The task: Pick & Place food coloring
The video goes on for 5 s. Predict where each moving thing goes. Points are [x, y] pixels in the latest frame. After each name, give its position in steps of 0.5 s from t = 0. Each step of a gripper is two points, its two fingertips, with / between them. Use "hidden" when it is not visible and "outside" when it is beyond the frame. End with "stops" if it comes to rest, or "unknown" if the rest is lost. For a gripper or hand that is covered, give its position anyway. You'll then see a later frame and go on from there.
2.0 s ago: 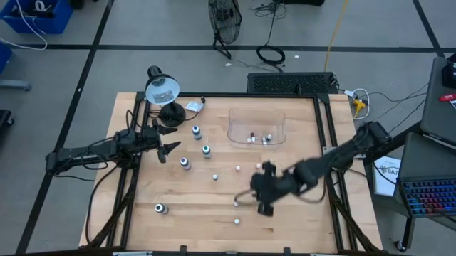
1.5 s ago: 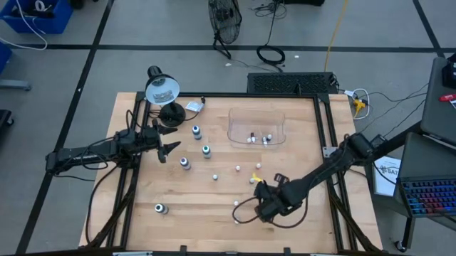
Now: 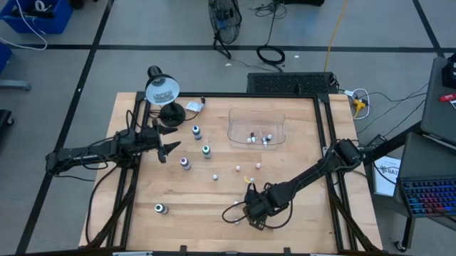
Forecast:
robot's right gripper: [257, 213]/[260, 206] [256, 210]/[259, 204] [258, 211]/[259, 208] [254, 193]/[255, 190] [266, 124]/[268, 122] [260, 127]/[261, 126] [258, 129]/[260, 127] [256, 130]/[259, 126] [255, 123]/[258, 120] [243, 168]/[244, 164] [232, 239]/[232, 237]

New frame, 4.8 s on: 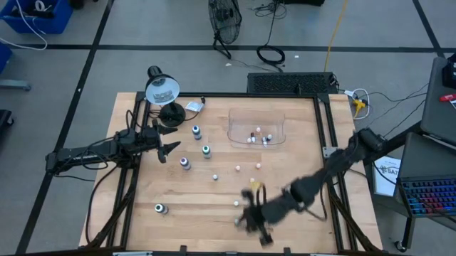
small white-capped food coloring bottle: [237, 221] hidden hidden hidden hidden hidden hidden [245, 156] hidden hidden hidden
robot's right gripper: [236, 226]/[236, 224] [234, 234]/[233, 225] [238, 230]/[236, 221] [237, 226]/[236, 217] [236, 228]/[235, 220] [235, 227]/[234, 220] [234, 226]/[233, 223] [241, 176]/[241, 173] [263, 118]/[264, 117] [266, 128]/[267, 126] [264, 128]/[265, 126]

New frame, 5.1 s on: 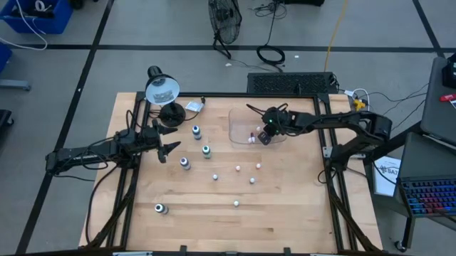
robot's right gripper: [264, 127]/[265, 126] [259, 127]/[263, 124] [257, 123]/[260, 120] [254, 142]/[255, 138] [256, 170]/[258, 164] [257, 169]/[259, 162] [257, 168]/[259, 162] [256, 167]/[258, 161] [254, 166]/[256, 161] [251, 165]/[251, 163] [252, 124]/[253, 122]

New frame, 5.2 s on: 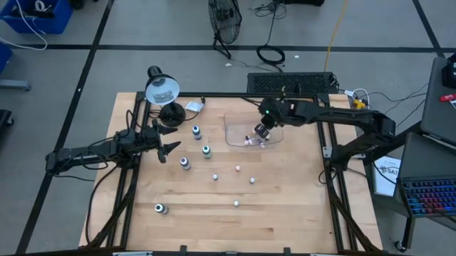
robot's right gripper: [262, 119]/[263, 117] [258, 124]/[260, 122] [256, 125]/[258, 123] [254, 126]/[258, 121] [247, 144]/[249, 138] [249, 178]/[250, 173] [251, 182]/[252, 173] [248, 185]/[249, 176] [249, 183]/[250, 178] [242, 161]/[242, 159] [240, 107]/[241, 105]

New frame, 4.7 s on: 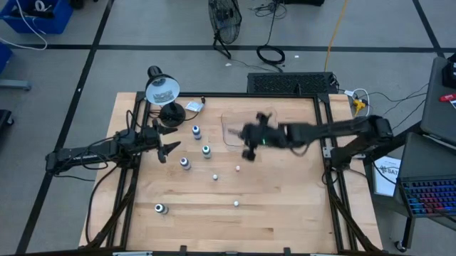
robot's right gripper: [240, 135]/[241, 133] [243, 110]/[244, 108] [241, 127]/[242, 125] [241, 130]/[243, 126] [238, 126]/[242, 121] [234, 168]/[235, 161] [237, 198]/[236, 190] [234, 207]/[233, 199] stops

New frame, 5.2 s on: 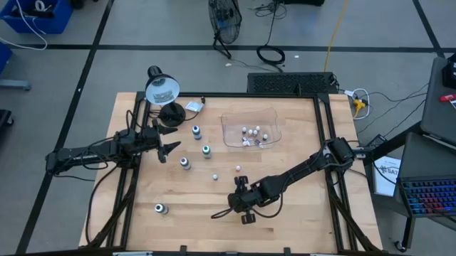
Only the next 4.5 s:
robot's right gripper: [234, 203]/[234, 201] [235, 181]/[235, 179] [255, 124]/[256, 123] [259, 128]/[260, 127] [260, 130]/[261, 129] [260, 130]/[261, 128] [257, 131]/[260, 126] [243, 132]/[245, 127] [234, 169]/[234, 161] [237, 171]/[237, 163]

